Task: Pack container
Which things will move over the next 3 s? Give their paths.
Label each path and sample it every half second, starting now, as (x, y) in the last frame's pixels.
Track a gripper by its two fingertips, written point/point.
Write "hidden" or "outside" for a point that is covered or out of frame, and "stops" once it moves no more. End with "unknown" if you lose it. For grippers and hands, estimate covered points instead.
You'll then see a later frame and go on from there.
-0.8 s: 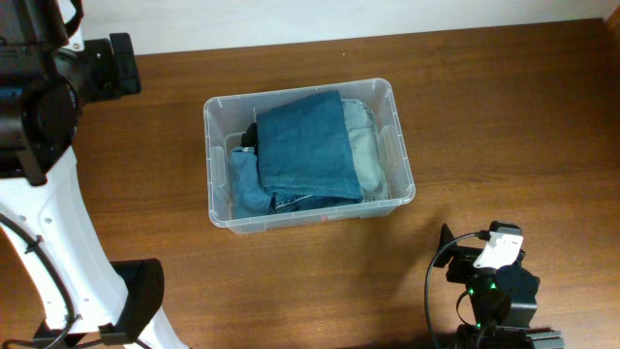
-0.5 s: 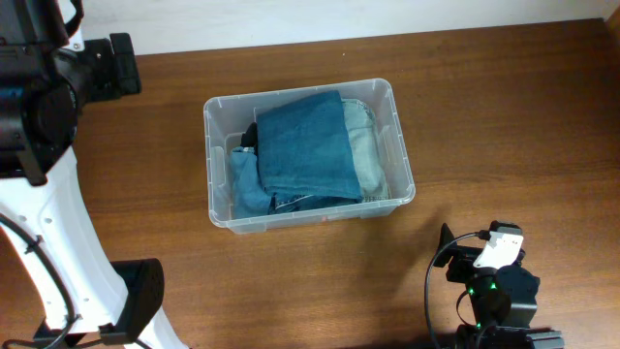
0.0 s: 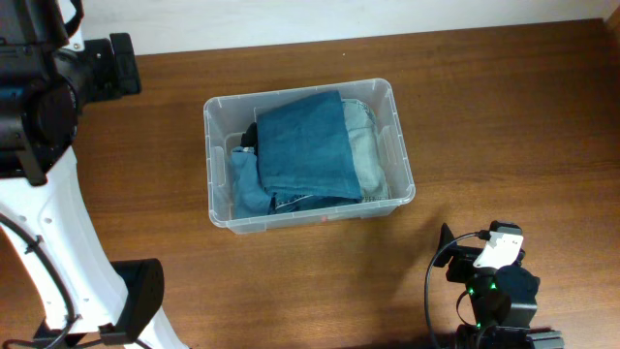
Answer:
left gripper: (10, 35)/(120, 35) (63, 93)/(158, 97) (113, 154)/(191, 160) (158, 220)/(218, 227) (166, 233)/(224, 240) stops

